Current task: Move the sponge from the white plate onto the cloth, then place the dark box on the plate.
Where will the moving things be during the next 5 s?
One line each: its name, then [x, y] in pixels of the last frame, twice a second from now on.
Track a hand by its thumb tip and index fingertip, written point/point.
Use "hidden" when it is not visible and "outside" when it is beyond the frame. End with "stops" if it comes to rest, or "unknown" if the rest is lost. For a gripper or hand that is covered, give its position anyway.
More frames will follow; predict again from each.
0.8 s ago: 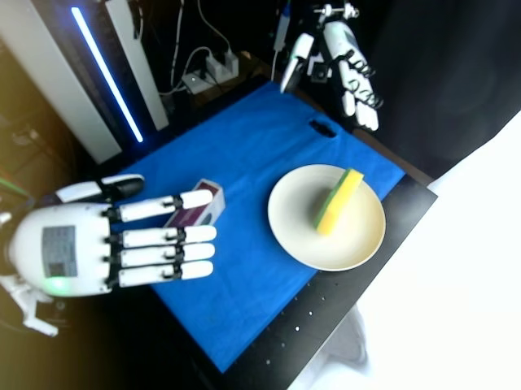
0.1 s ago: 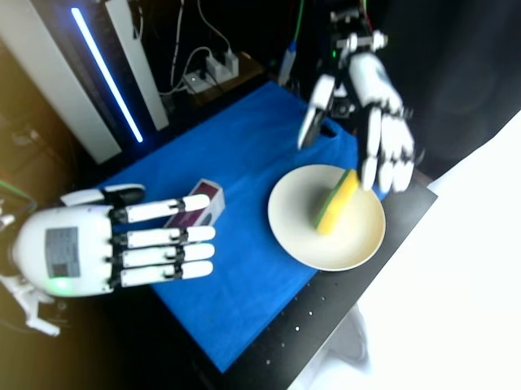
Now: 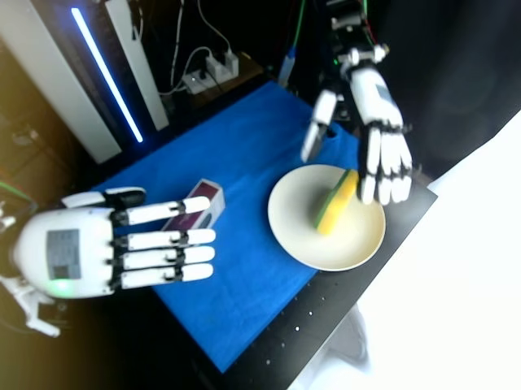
yellow and green sponge: [338, 202] [338, 202] [307, 160] [272, 120] [266, 126] [254, 118] stops
dark purple box: [192, 214] [192, 214] [192, 214] [192, 214] [192, 214] [192, 214] [198, 209] [244, 170] [280, 179] [308, 203] [306, 204]
left robot hand: [144, 197]/[208, 202] [146, 197]/[211, 202] [148, 193]/[212, 202] [150, 193]/[212, 203] [150, 197]/[210, 206] [175, 195]/[226, 206] [182, 201]/[226, 210] [222, 164]/[273, 163] [262, 172]/[312, 176] [287, 192]/[345, 204] [208, 166]/[275, 172]
right robot hand: [305, 161]/[366, 202] [320, 184]/[353, 218] [299, 141]/[319, 171] [273, 102]/[278, 127] [261, 111]/[278, 138] [253, 88]/[309, 129] [248, 82]/[312, 125] [248, 79]/[308, 121] [245, 78]/[304, 120] [240, 79]/[302, 123] [246, 70]/[308, 110]

